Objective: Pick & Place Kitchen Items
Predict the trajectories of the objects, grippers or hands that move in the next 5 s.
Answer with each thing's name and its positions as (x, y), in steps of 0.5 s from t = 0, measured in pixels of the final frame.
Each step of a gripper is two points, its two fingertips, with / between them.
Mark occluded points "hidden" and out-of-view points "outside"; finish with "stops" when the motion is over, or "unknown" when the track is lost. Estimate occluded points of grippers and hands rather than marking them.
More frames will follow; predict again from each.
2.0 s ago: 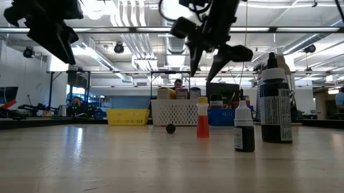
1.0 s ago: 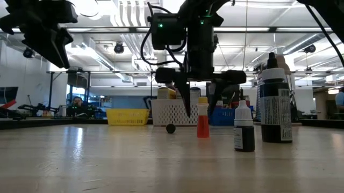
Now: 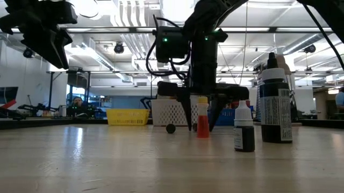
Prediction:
robot's left gripper: (66, 68)/(61, 67) (65, 69)/(60, 68) (61, 70)/(56, 69) (61, 70)/(56, 69) stops
robot's right gripper: (190, 133)/(208, 134) (188, 133)/(207, 134) (187, 132)/(207, 133) (186, 131)/(206, 132) (188, 131)/(205, 131) (195, 132)/(211, 132) (195, 133)/(211, 134) (196, 134)/(209, 134) (197, 133)/(207, 133) stops

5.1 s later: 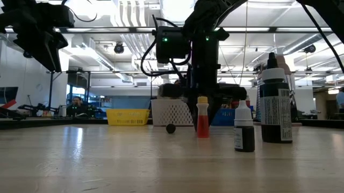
small dark bottle with white label: hidden (193, 117) (180, 76) (169, 41) (162, 24) (161, 19) (161, 21) (161, 24) (160, 26) (160, 27) (157, 30)
robot's left gripper: (59, 71)/(53, 70) (70, 65)/(66, 63) (100, 61)/(99, 58) (120, 27)/(115, 17) (139, 27)/(135, 14) (147, 34)/(141, 15) (152, 36)/(145, 17) (157, 29)/(149, 9) (160, 33)/(152, 15) (159, 31)/(155, 21) (158, 30)/(155, 24)
robot's right gripper: (199, 131)/(204, 131) (198, 124)/(202, 123) (186, 84)/(189, 85) (173, 40)/(175, 43) (170, 29)/(172, 33) (168, 24)/(170, 29) (168, 26)/(170, 30) (167, 28)/(169, 32) (166, 29)/(169, 34) stops

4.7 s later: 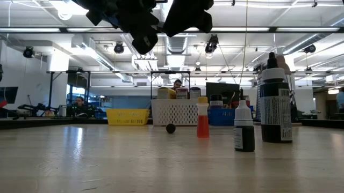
small dark bottle with white label: (160, 27) (155, 33) (135, 54) (124, 68) (129, 77) (134, 86) (137, 99) (138, 107) hidden hidden hidden
robot's left gripper: (158, 30)/(156, 24) (153, 37)/(150, 30) (132, 57)/(132, 54) (118, 70)/(119, 68) (120, 80)/(120, 80) (134, 86)/(134, 86) (136, 98)/(136, 98) (138, 106)/(138, 106) (137, 113)/(137, 113) (137, 115)/(137, 115) (137, 115)/(138, 116)
robot's right gripper: (166, 31)/(169, 35) (171, 32)/(175, 39) (226, 44)/(231, 46) (263, 50)/(266, 51) (287, 56)/(288, 57) (289, 59)/(289, 59) (284, 58)/(287, 59) stops

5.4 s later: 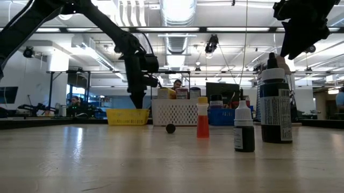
robot's left gripper: (138, 110)/(139, 110) (144, 74)/(145, 72) (147, 21)/(146, 15) (135, 10)/(134, 2) (121, 12)/(118, 5) (116, 25)/(113, 20) (115, 29)/(113, 25) (111, 34)/(108, 30) (110, 35)/(108, 31) stops
robot's right gripper: (282, 57)/(289, 60) (268, 50)/(276, 55) (235, 2)/(237, 21) outside outside/(210, 4) (183, 33)/(206, 47) (169, 76)/(196, 79) (165, 99)/(188, 100) (159, 117)/(183, 119) (162, 133)/(183, 134) (160, 130)/(175, 131)

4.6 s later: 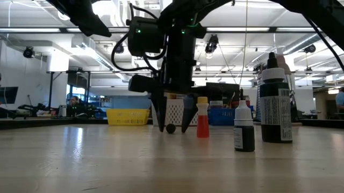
small black dropper bottle: (170, 129) (169, 129) (171, 129) (172, 127) (177, 118) (182, 109) (182, 46) (190, 13) (192, 14) stops
robot's left gripper: (110, 36)/(107, 32) (110, 37)/(107, 32) (109, 37)/(107, 33) (109, 37)/(107, 33) (109, 37)/(106, 33) (107, 41)/(105, 36) (128, 22)/(124, 12) (156, 15)/(151, 5) (168, 23)/(161, 10) (179, 22)/(171, 7) (188, 20)/(182, 5)
robot's right gripper: (163, 133)/(183, 134) (162, 131)/(176, 132) (166, 132)/(176, 133) (164, 131)/(179, 133) (173, 134)/(180, 134) (182, 115)/(186, 115) (183, 43)/(186, 46) (196, 15)/(198, 20) (200, 17)/(202, 22) (199, 19)/(201, 23) (199, 20)/(201, 24)

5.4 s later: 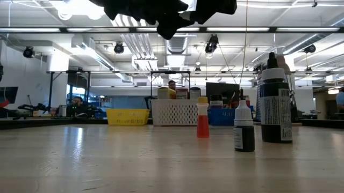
small black dropper bottle: (192, 16) (191, 16) (191, 16) (186, 11) (149, 37) (134, 61) (128, 83) (131, 96) hidden hidden hidden
robot's left gripper: (192, 22)/(185, 8) (190, 20)/(186, 11) (189, 19)/(186, 14) (188, 14)/(186, 9) (148, 39)/(146, 36) (133, 62)/(133, 61) (128, 83)/(128, 82) (128, 97)/(129, 97) (130, 103)/(131, 103) (130, 112)/(131, 112) (130, 115)/(131, 115)
robot's right gripper: (199, 20)/(201, 23) (199, 19)/(201, 23) (198, 19)/(201, 24) (198, 18)/(200, 24) (223, 33)/(228, 37) (245, 45)/(249, 48) (258, 56)/(261, 58) (265, 64)/(267, 65) stops

